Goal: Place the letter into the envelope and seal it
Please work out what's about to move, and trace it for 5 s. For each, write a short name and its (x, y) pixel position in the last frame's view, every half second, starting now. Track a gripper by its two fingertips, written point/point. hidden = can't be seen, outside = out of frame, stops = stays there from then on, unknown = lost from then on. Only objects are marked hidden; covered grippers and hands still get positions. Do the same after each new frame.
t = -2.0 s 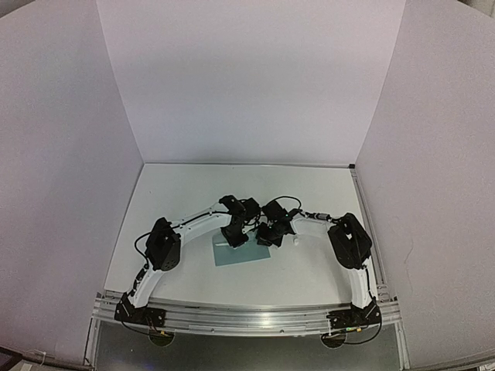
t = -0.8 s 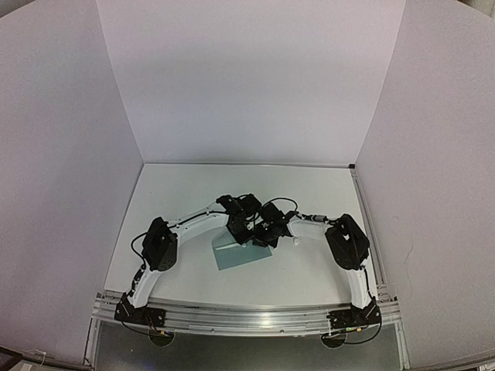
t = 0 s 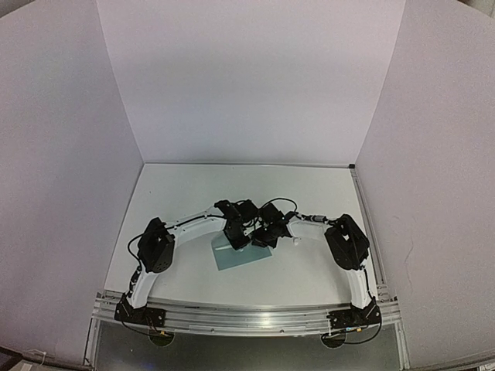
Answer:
green and white glue stick: (239, 244) (233, 246) (237, 244) (235, 246) (231, 247) (239, 244) (238, 244) (231, 248) (237, 245) (237, 245) (229, 249)
left gripper: (243, 246)/(237, 249) (237, 249)/(231, 252) (241, 247)/(235, 250) (238, 248)/(232, 251) (235, 250)/(229, 253) (242, 246)/(237, 248) (242, 246)/(235, 249) (235, 251)/(229, 253) (241, 247)/(234, 250) (241, 247)/(235, 250) (233, 252)/(226, 255)

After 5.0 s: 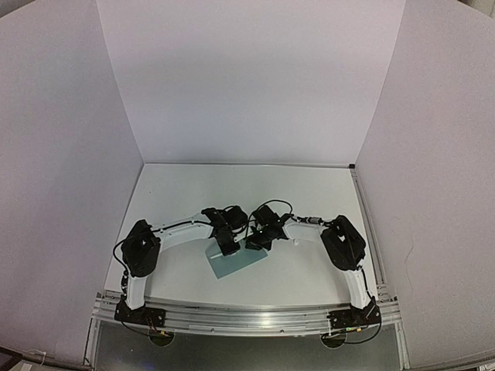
green and white glue stick: (229, 250) (228, 223) (203, 194) (207, 184) (214, 185) (216, 185) (236, 212) (251, 239) (256, 246) stops
left gripper: (233, 252)/(226, 255) (232, 224)/(227, 226) (200, 190)/(203, 198) (207, 180)/(210, 186) (210, 181)/(213, 188) (210, 178)/(219, 192) (214, 201)/(221, 216) (222, 233)/(220, 238) (229, 243)/(226, 246) (232, 245)/(229, 248) (233, 246)/(231, 248)
right gripper: (245, 245)/(247, 248) (241, 226)/(242, 229) (238, 177)/(246, 186) (215, 184)/(215, 192) (210, 179)/(212, 185) (212, 179)/(213, 185) (232, 206)/(233, 211) (249, 235)/(250, 241) (253, 242)/(254, 248) stops

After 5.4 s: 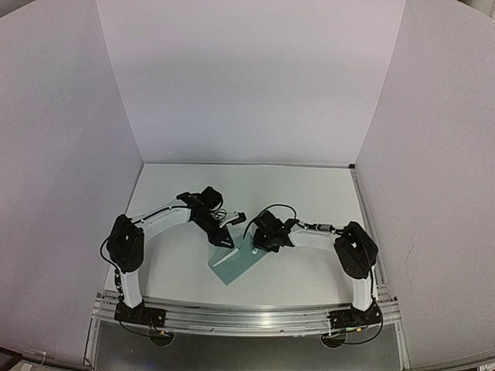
teal envelope: (236, 256) (236, 256) (236, 257) (237, 259) (237, 260) (237, 258) (236, 257) (235, 257) (235, 255) (235, 246) (235, 238)
left gripper: (234, 246)/(232, 248) (227, 237)/(225, 239) (230, 242)/(227, 244) (236, 254)/(233, 256) (241, 260)/(237, 262) (241, 256)/(237, 259) (235, 256)/(232, 259) (232, 257)/(229, 259) (236, 252)/(234, 255) (242, 242)/(239, 245) (244, 236)/(241, 238)

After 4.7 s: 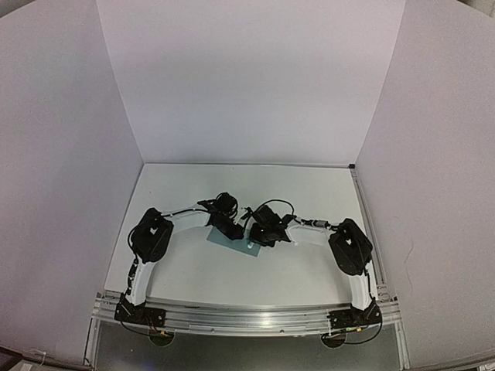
teal envelope: (234, 239) (235, 238) (233, 237) (229, 239) (225, 238) stops
green and white glue stick: (252, 241) (251, 241) (249, 241) (247, 239) (244, 236) (243, 236) (244, 220) (237, 199) (232, 190) (231, 187) (232, 184)
left gripper: (244, 237)/(241, 239) (240, 234)/(237, 237) (230, 230)/(224, 233) (218, 236)/(214, 239) (212, 238)/(208, 241) (213, 233)/(209, 236) (212, 223)/(209, 226) (214, 200)/(218, 216) (217, 187)/(223, 206) (219, 184)/(224, 195) (219, 183)/(224, 192)
right gripper: (249, 237)/(251, 242) (248, 237)/(250, 242) (247, 237)/(249, 242) (244, 234)/(247, 239) (241, 232)/(244, 237) (240, 231)/(243, 237) (240, 216)/(244, 221) (231, 194)/(235, 200) (226, 184)/(229, 190) (226, 180)/(228, 187) (226, 178)/(229, 184)

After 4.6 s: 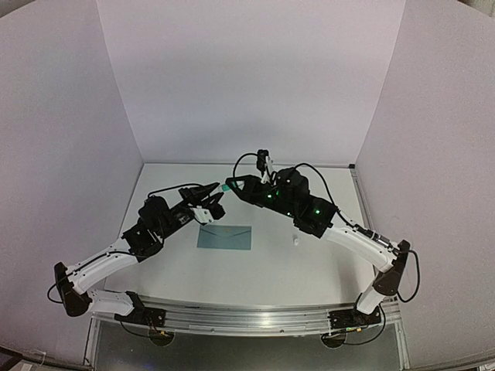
green and white glue stick: (231, 186) (232, 184) (232, 181) (231, 183) (230, 187) (230, 191) (229, 193) (227, 199) (230, 205) (232, 191) (228, 188)
left gripper: (220, 183)/(224, 192) (219, 183)/(224, 192) (219, 183)/(224, 192) (219, 184)/(224, 193) (220, 187)/(224, 196) (220, 189)/(224, 198) (220, 191)/(223, 199) (220, 198)/(222, 206) (222, 204)/(223, 213) (212, 179)/(221, 202) (216, 182)/(223, 199)
right gripper: (226, 179)/(228, 186) (227, 177)/(229, 184) (227, 174)/(230, 181) (227, 176)/(229, 182) (226, 180)/(228, 187) (225, 184)/(228, 191) (224, 186)/(227, 193) (224, 191)/(222, 198) (226, 196)/(225, 205) (230, 183)/(227, 190) (225, 180)/(223, 187)

